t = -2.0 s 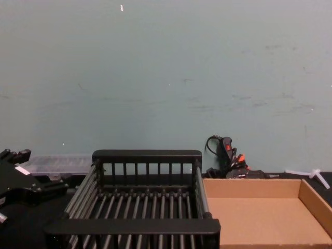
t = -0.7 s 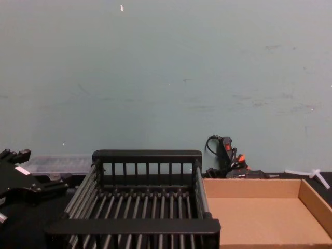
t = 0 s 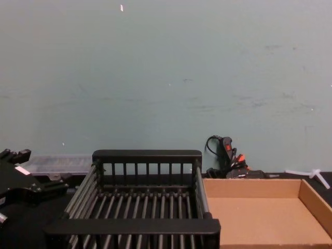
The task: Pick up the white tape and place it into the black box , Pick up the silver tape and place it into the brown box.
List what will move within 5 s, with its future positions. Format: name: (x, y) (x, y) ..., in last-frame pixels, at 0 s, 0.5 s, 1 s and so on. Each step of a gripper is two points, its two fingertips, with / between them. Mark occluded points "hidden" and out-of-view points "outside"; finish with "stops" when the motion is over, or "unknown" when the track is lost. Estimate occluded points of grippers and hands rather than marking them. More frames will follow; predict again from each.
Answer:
silver tape roll: hidden hidden hidden hidden (287, 195) (274, 196) (261, 197) (260, 214) (261, 217) stops
right gripper: outside outside outside outside (291, 179)/(298, 173) (278, 182)/(285, 176) (264, 184)/(271, 179) (258, 186)/(268, 179) (251, 189)/(274, 174) (248, 191)/(278, 172) (256, 192)/(286, 169)

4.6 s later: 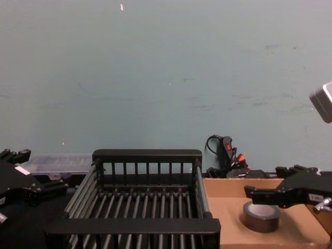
right gripper: (247, 191)/(278, 172) (258, 192)/(287, 169) (264, 206)/(290, 173) (284, 248)/(271, 228) outside outside outside outside outside outside outside

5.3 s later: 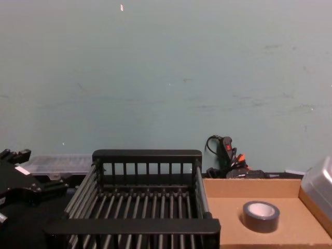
white tape roll: hidden hidden hidden hidden (213, 191) (177, 163) (157, 172) (158, 194) (160, 216) (160, 220) (160, 220)
right gripper: outside outside outside outside (222, 168)/(228, 163) (189, 145)/(195, 141) (169, 157)/(174, 153) (165, 163)/(176, 156) (162, 169)/(178, 159) (158, 171)/(181, 158) (154, 173)/(184, 156)

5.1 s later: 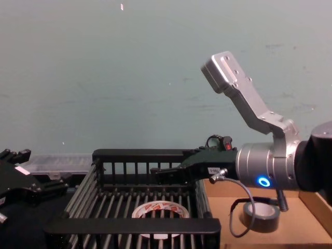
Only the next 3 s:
right gripper: (153, 174)/(185, 155) (181, 153)/(213, 136) (224, 123)/(257, 108) (271, 141)/(311, 127) (286, 183)/(327, 169) (287, 190)/(327, 175) (286, 189)/(327, 175)

